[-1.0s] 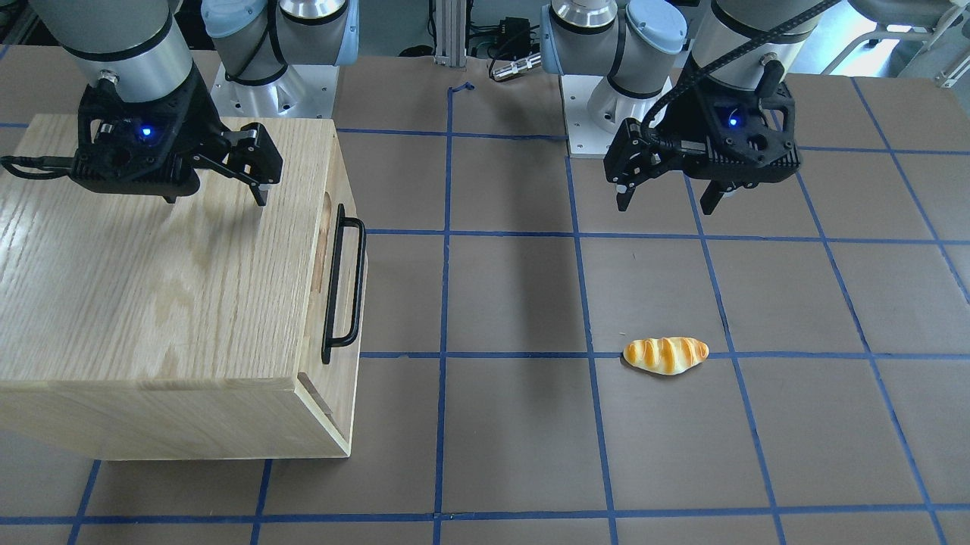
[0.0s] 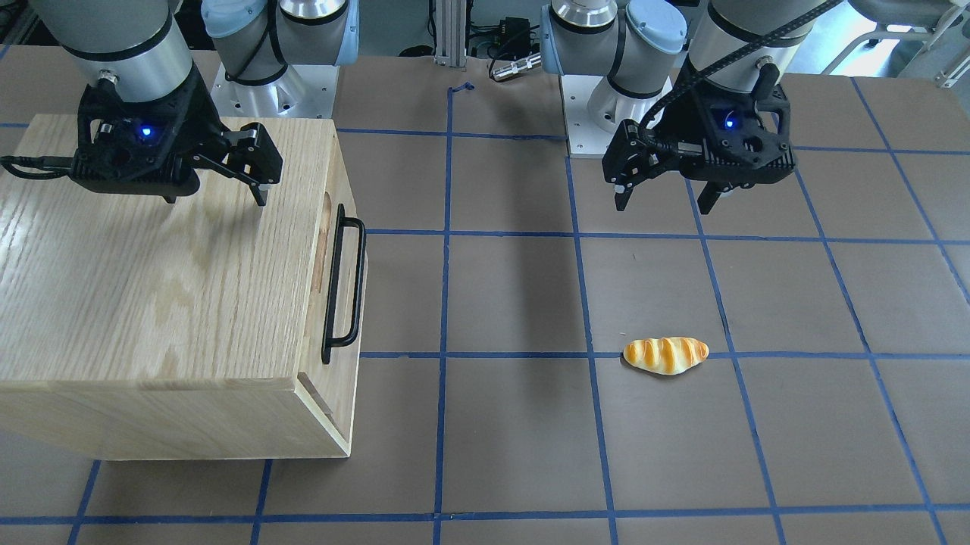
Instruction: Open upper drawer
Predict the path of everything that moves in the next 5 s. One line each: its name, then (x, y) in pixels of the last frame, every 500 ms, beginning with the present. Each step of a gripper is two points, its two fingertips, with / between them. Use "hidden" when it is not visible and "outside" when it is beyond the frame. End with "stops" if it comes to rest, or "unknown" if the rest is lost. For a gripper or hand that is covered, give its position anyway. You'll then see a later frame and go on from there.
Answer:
robot's left gripper: (697, 209)/(622, 207) (696, 214)/(620, 212) (644, 255)/(576, 256) (513, 299)/(449, 295) (426, 284)/(362, 280) (414, 285)/(351, 281) (411, 283)/(348, 279) (412, 283)/(350, 278) (408, 286)/(345, 280) (415, 295)/(351, 286) (423, 299)/(360, 290)

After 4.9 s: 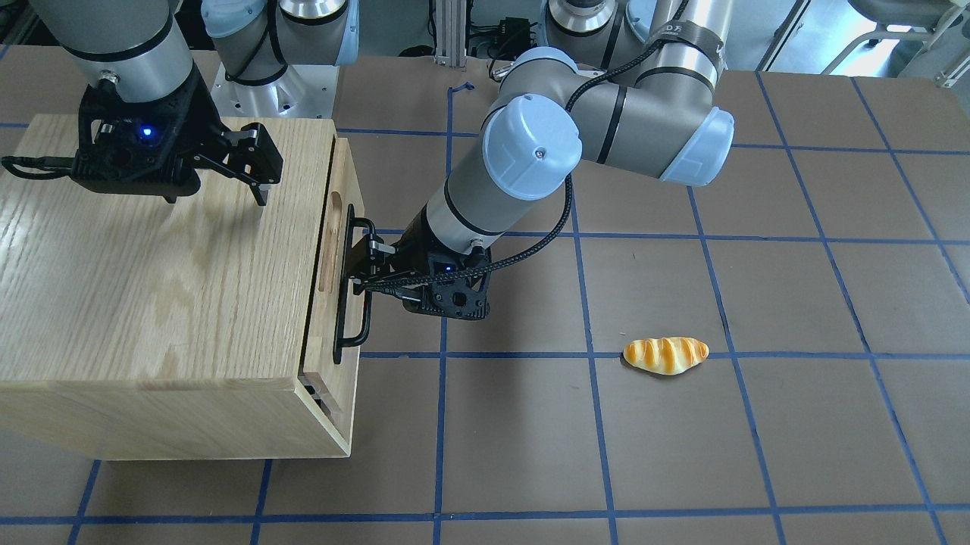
wooden upper drawer with black handle: (241, 276) (254, 276) (266, 276) (279, 276) (306, 276) (329, 276) (333, 276) stops
robot's left gripper: (423, 299)/(359, 290) (430, 298)/(366, 288) (442, 302)/(378, 292) (464, 306)/(401, 296) (487, 303)/(425, 292) (517, 297)/(456, 286) (530, 294)/(469, 283) (540, 294)/(479, 282) (579, 291)/(518, 279) (709, 239)/(638, 232) (737, 210)/(660, 205)

